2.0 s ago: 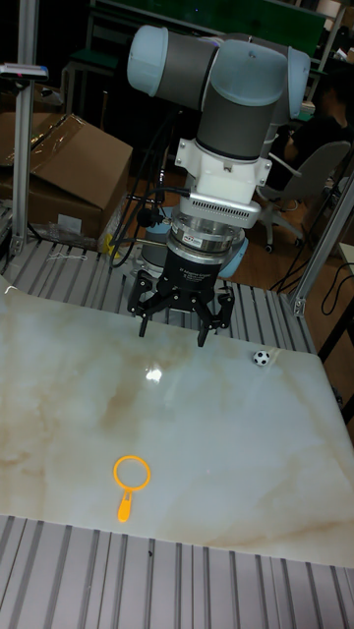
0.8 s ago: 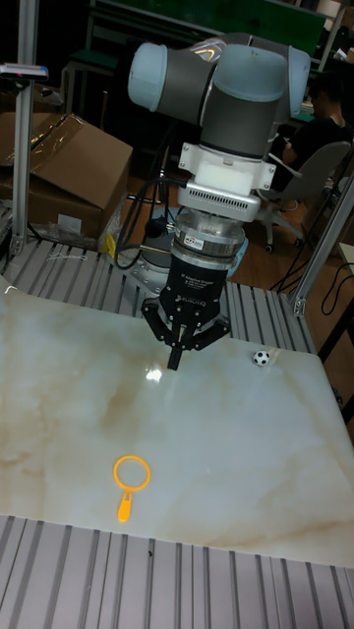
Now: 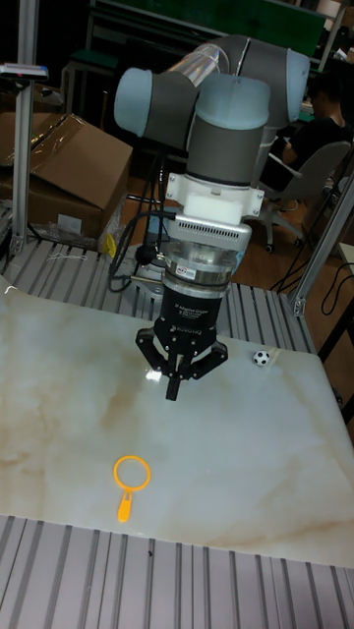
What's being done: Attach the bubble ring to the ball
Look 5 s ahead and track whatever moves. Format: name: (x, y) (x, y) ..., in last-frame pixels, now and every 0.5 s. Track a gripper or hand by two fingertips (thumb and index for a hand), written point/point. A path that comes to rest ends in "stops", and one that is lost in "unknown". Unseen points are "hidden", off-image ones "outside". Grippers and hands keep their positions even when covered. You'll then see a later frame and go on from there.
black two-finger gripper: (169, 399)/(174, 400) (171, 405)/(176, 406) (173, 410)/(178, 411) (166, 418)/(177, 419) (155, 431)/(181, 435) (151, 442)/(182, 447) (151, 454)/(183, 458) (147, 471)/(179, 474) (124, 504)/(155, 507) (116, 512)/(147, 516) (110, 514)/(141, 518)

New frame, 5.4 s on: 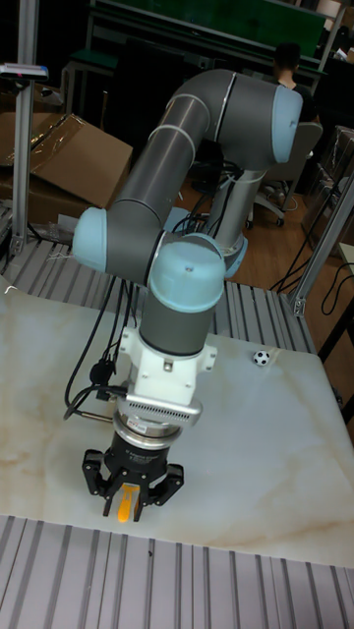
orange bubble ring: (130, 488) (130, 488) (129, 487) (127, 486) (125, 485) (143, 476) (161, 468) (183, 439) (201, 424) (207, 431) (201, 441)
small soccer ball: (261, 358) (261, 358) (261, 358) (261, 358) (261, 358) hidden hidden hidden (184, 426) stops
black two-finger gripper: (106, 516)/(136, 521) (103, 506)/(133, 511) (106, 504)/(131, 509) (109, 505)/(129, 509) (112, 506)/(128, 510) (130, 498)/(146, 502) (148, 490)/(164, 494) (171, 458)/(187, 462) (190, 441)/(206, 445) (196, 448)/(212, 451) (191, 458)/(206, 461)
human hand: outside outside outside outside outside outside (228, 410)/(206, 396) (225, 422)/(204, 408) (242, 425)/(221, 411) (270, 419)/(253, 409) (273, 423)/(264, 419)

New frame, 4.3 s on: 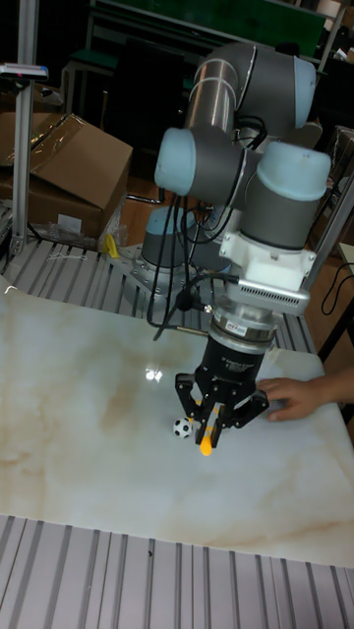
orange bubble ring: (210, 427) (203, 437) (199, 444) (199, 438) (201, 428) (203, 419) (203, 420) (200, 426) (195, 433) (191, 440) (187, 446)
small soccer ball: (183, 428) (183, 427) (183, 426) (180, 428) (172, 440) (164, 453) (157, 453) (161, 446) (173, 434) (178, 432) (180, 434)
black two-finger gripper: (198, 444)/(214, 447) (193, 454)/(208, 457) (188, 461)/(203, 464) (188, 454)/(202, 457) (190, 445)/(204, 448) (191, 437)/(205, 439) (192, 438)/(206, 440) (189, 443)/(203, 445) (185, 451)/(199, 453) (182, 458)/(196, 460) (180, 463)/(195, 465)
human hand: (269, 418)/(249, 405) (272, 422)/(260, 415) (264, 426)/(254, 422) (224, 436)/(197, 422) (226, 465)/(194, 442) (228, 494)/(190, 462) (199, 485)/(162, 464) (197, 473)/(165, 459) (219, 460)/(194, 448) (259, 452)/(235, 449) (274, 449)/(254, 451)

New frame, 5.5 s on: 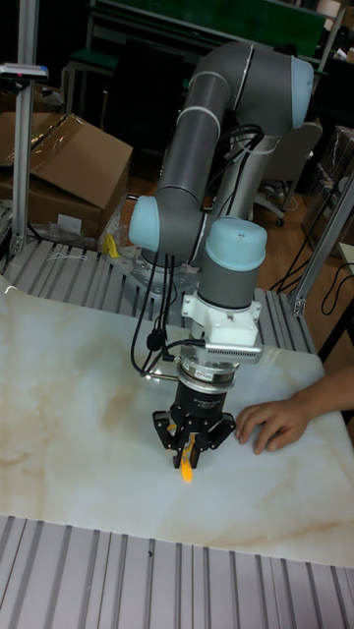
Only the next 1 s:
black two-finger gripper: (176, 468)/(194, 468) (175, 450)/(185, 451) (173, 436)/(178, 437)

